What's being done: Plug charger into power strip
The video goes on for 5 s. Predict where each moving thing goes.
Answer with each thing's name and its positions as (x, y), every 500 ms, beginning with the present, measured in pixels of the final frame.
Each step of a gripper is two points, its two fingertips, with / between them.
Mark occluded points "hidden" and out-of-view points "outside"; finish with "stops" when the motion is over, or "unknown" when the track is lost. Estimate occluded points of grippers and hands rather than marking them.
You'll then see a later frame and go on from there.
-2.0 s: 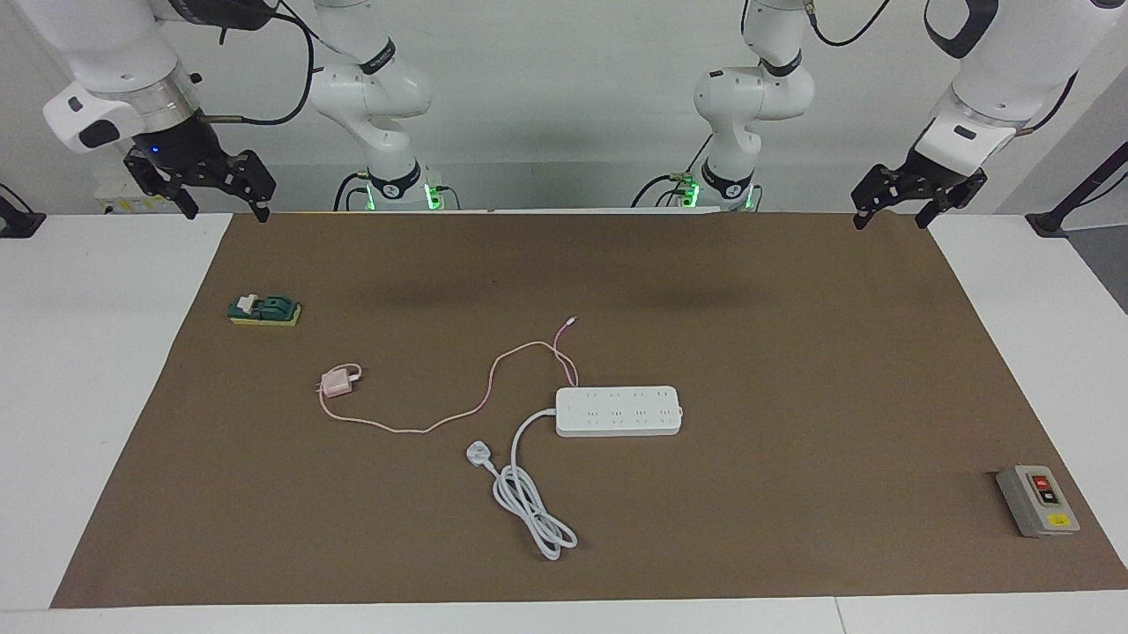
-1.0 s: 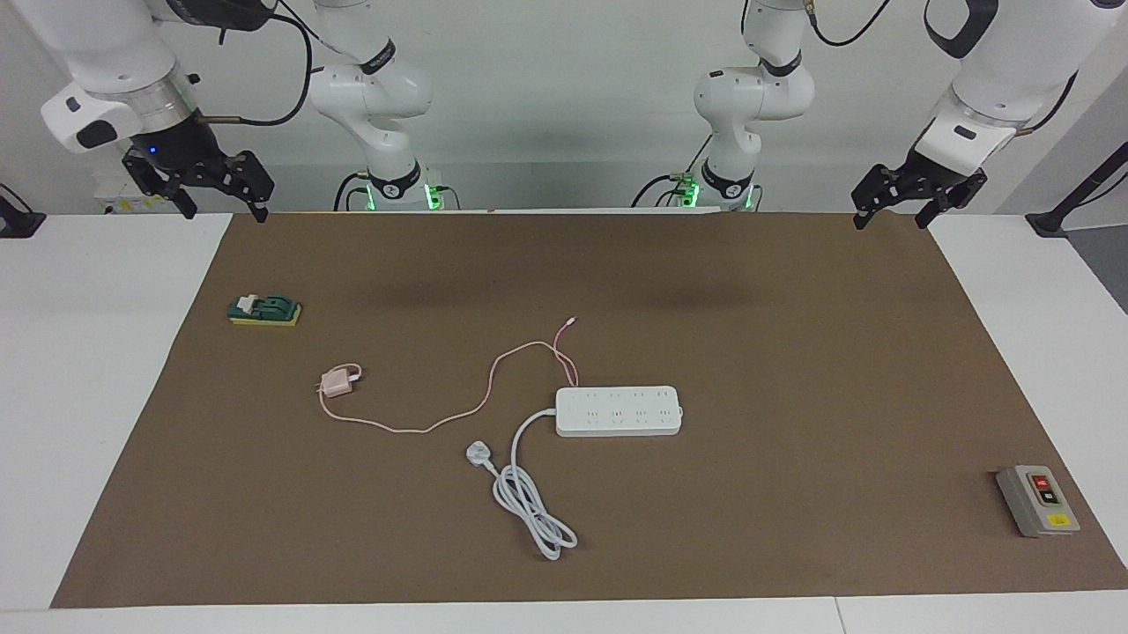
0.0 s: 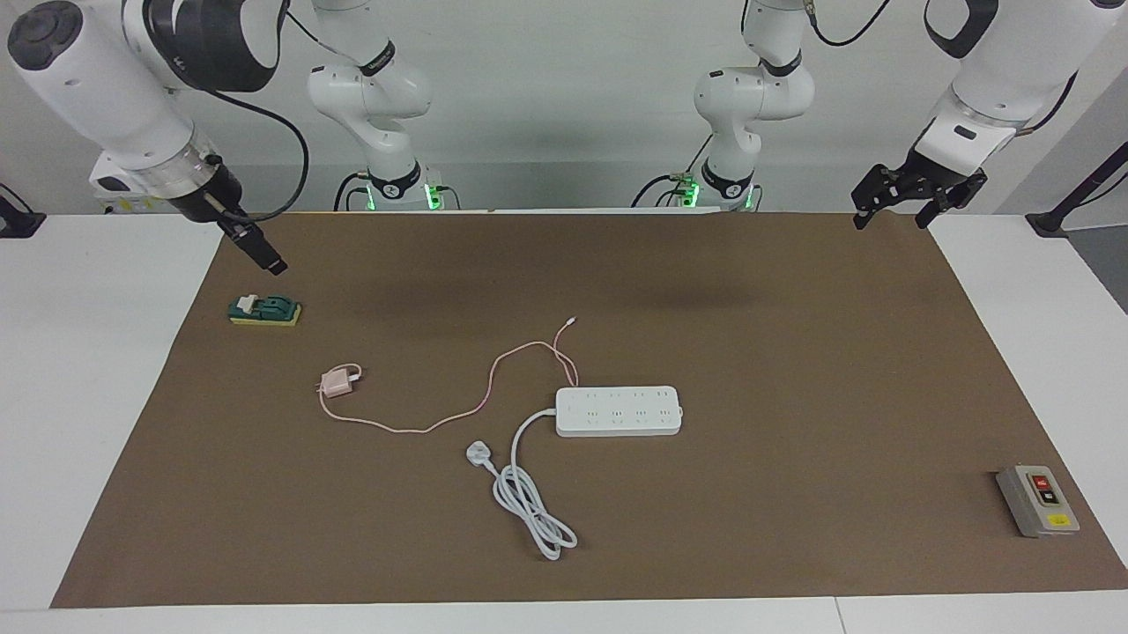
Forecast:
robot's left gripper: (862, 223)/(919, 222) (862, 223)/(919, 222) (862, 223)/(919, 222) (862, 223)/(919, 222) (862, 223)/(919, 222) (862, 223)/(919, 221) (853, 219)/(907, 221) (824, 214)/(867, 231) (765, 222)/(795, 246) (737, 213)/(759, 243) (698, 218)/(708, 254)
robot's right gripper: (249, 234)/(279, 268) (275, 288)/(285, 330) (285, 322)/(285, 367) (295, 338)/(298, 382) (308, 348)/(309, 392) (319, 354)/(323, 395) (327, 366)/(331, 407) (337, 368)/(342, 408) (341, 380)/(343, 406) (340, 383)/(341, 404) (354, 378)/(355, 399)

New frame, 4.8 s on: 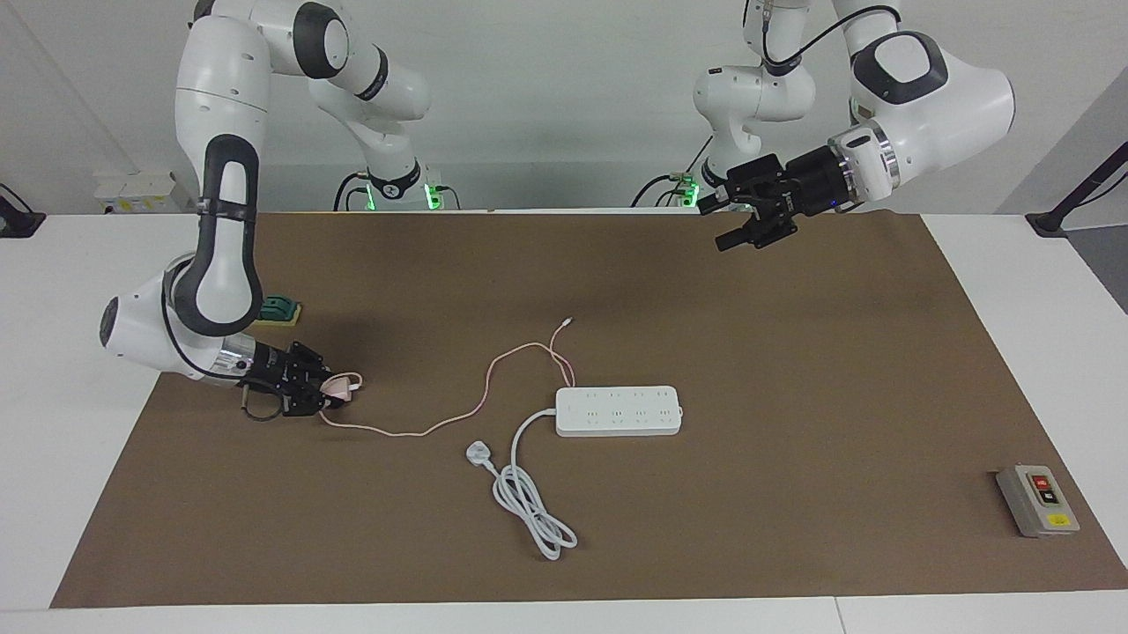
pink charger with cable: (337, 387) (362, 373) (404, 355) (452, 328) (488, 301) (530, 290) (552, 291) (557, 292) (563, 292) stops
robot's left gripper: (705, 209)/(721, 243) (694, 232)/(698, 269) (686, 244)/(685, 282) (675, 262)/(665, 299) (642, 282)/(631, 318) (588, 284)/(587, 320) (586, 284)/(584, 320) (587, 287)/(585, 321) (582, 287)/(581, 321) stops
robot's right gripper: (341, 383)/(341, 404) (368, 368)/(370, 390) (402, 352)/(404, 375) (457, 322)/(460, 346) (491, 292)/(495, 316) (527, 285)/(530, 309) (557, 284)/(560, 307) (558, 289)/(560, 312) (567, 283)/(570, 306) stops

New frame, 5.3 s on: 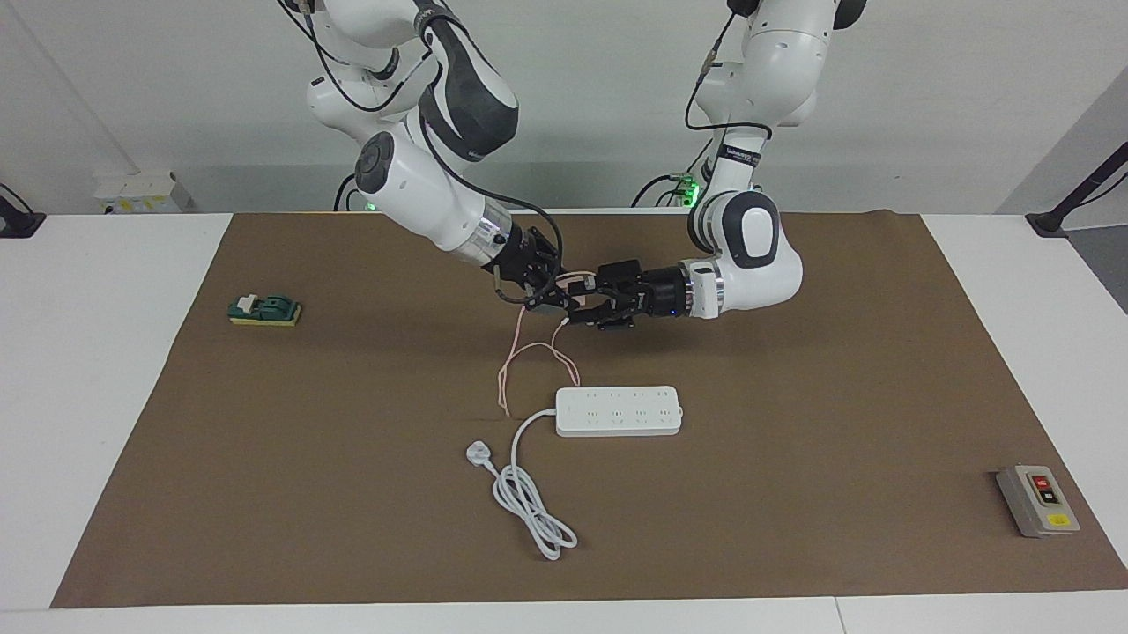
pink charger with cable: (571, 291) (571, 291) (571, 291) (571, 291) (571, 291) (572, 291) (584, 301) (600, 317) (632, 333) (719, 339) (787, 300)
robot's left gripper: (574, 291)/(573, 318) (573, 293)/(573, 318) (573, 290)/(573, 317) (571, 289)/(571, 316) (568, 289)/(568, 308) (567, 291)/(567, 303) (566, 290)/(566, 302) (582, 301)/(582, 313) (617, 330)/(619, 342) (716, 342)/(723, 352) (776, 297)/(788, 303)
robot's right gripper: (570, 284)/(574, 306) (570, 284)/(574, 307) (570, 284)/(573, 307) (570, 284)/(574, 307) (570, 285)/(573, 308) (570, 285)/(573, 309) (565, 272)/(570, 317) (552, 273)/(555, 320) (499, 267)/(496, 317) (438, 264)/(433, 311) (386, 271)/(395, 311)

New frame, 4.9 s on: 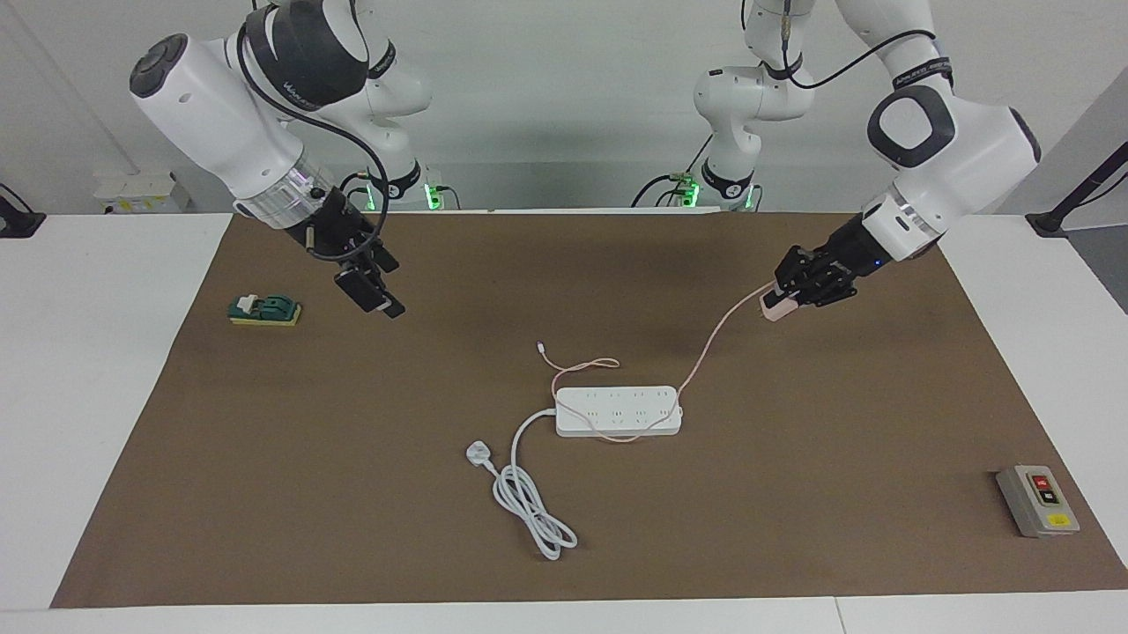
pink charger with cable: (779, 305) (832, 274) (904, 264) (956, 253) (987, 268) (968, 302) (915, 321) (828, 330) (755, 349) (706, 370) (683, 390)
robot's left gripper: (768, 305)/(780, 312) (823, 271)/(837, 273) (902, 262)/(918, 262) (947, 256)/(962, 254) (991, 268)/(1000, 260) (982, 318)/(979, 307) (921, 334)/(909, 321) (834, 340)/(822, 327) (758, 358)/(749, 344) (704, 384)/(698, 369) (694, 399)/(689, 383)
robot's right gripper: (395, 270)/(400, 311) (336, 277)/(368, 304) (281, 279)/(336, 285) (249, 241)/(314, 236) (241, 206)/(306, 202) stops

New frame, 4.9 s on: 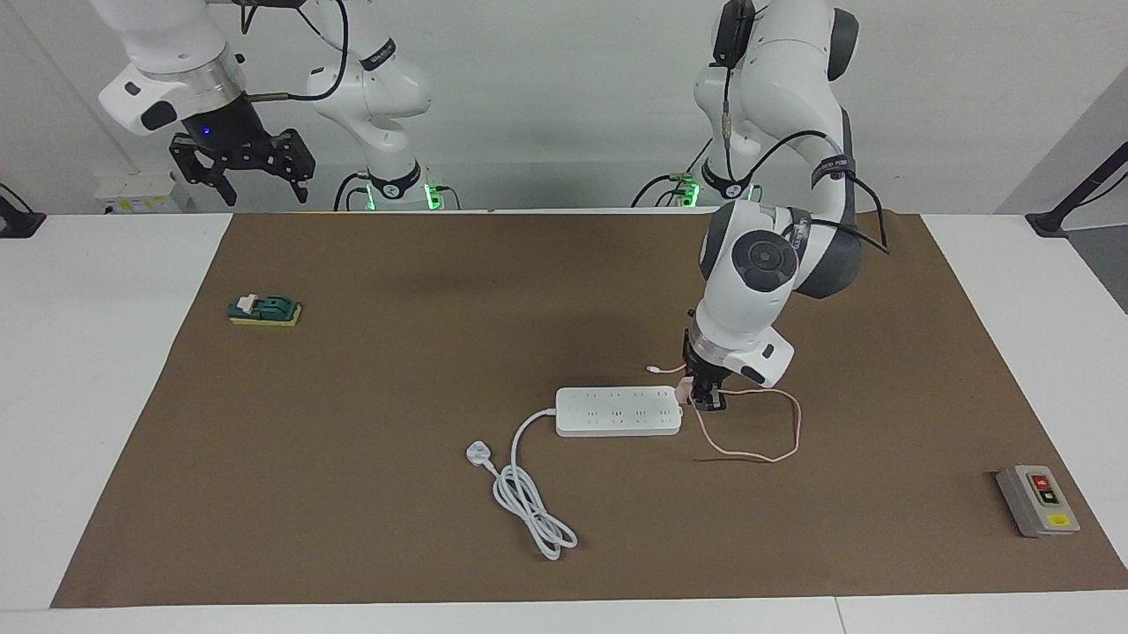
pink charger with cable: (687, 389) (659, 393) (663, 391) (667, 388) stops
robot's left gripper: (695, 400)/(690, 384) (660, 403)/(659, 387) (656, 397)/(656, 382) (673, 400)/(672, 384) stops

